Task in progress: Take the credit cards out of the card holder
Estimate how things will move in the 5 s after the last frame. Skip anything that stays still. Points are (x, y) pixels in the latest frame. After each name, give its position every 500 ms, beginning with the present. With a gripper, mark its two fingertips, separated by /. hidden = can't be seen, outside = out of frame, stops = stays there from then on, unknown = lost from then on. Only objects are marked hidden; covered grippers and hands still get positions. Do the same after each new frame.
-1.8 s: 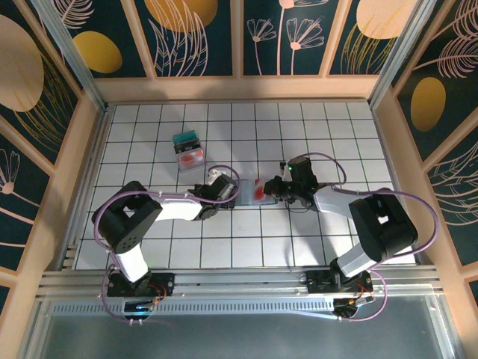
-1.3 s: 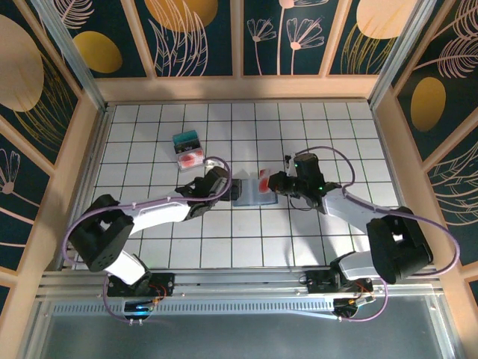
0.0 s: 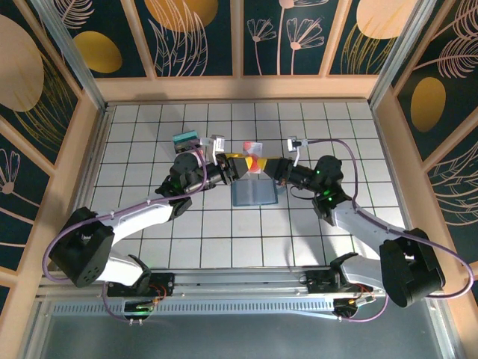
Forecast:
red and white credit card: (252, 158) (251, 157) (232, 145) (203, 145) (190, 155) stops
robot's left gripper: (245, 156)/(251, 159) (248, 157)/(248, 157) (223, 142)/(223, 142) (196, 145)/(196, 145) (189, 145)/(189, 145) (189, 153)/(189, 153) (188, 152)/(188, 152) (189, 154)/(189, 154) (187, 150)/(188, 153) (185, 137)/(187, 141) (160, 121)/(184, 137)
robot's right gripper: (259, 161)/(259, 161) (257, 163)/(259, 163) (265, 160)/(275, 159) (280, 157)/(300, 161) (288, 154)/(309, 161) (287, 154)/(309, 161) (287, 154)/(309, 161) (287, 154)/(309, 161) (287, 154)/(309, 161) (288, 154)/(310, 161) (302, 152)/(325, 160)

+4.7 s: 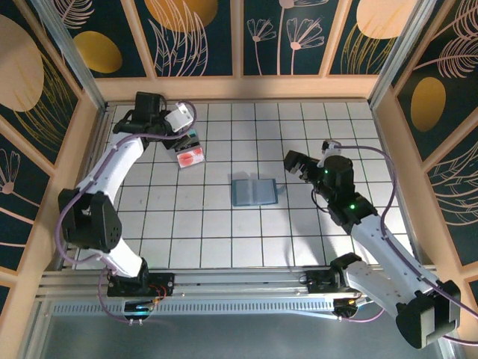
robot's left gripper: (178, 123)/(186, 136) (147, 126)/(174, 136) (120, 153)/(150, 149) (108, 171)/(135, 161) (113, 167)/(141, 160) (123, 164)/(151, 160) (134, 167)/(161, 166) (124, 164)/(150, 159) stops
robot's right gripper: (290, 153)/(313, 160) (307, 155)/(332, 163) (318, 160)/(345, 168) (332, 163)/(360, 172) (339, 160)/(366, 170) (337, 158)/(363, 167) (336, 158)/(363, 168) (336, 165)/(361, 173) (333, 166)/(358, 173) (326, 160)/(350, 163) (320, 160)/(345, 162)

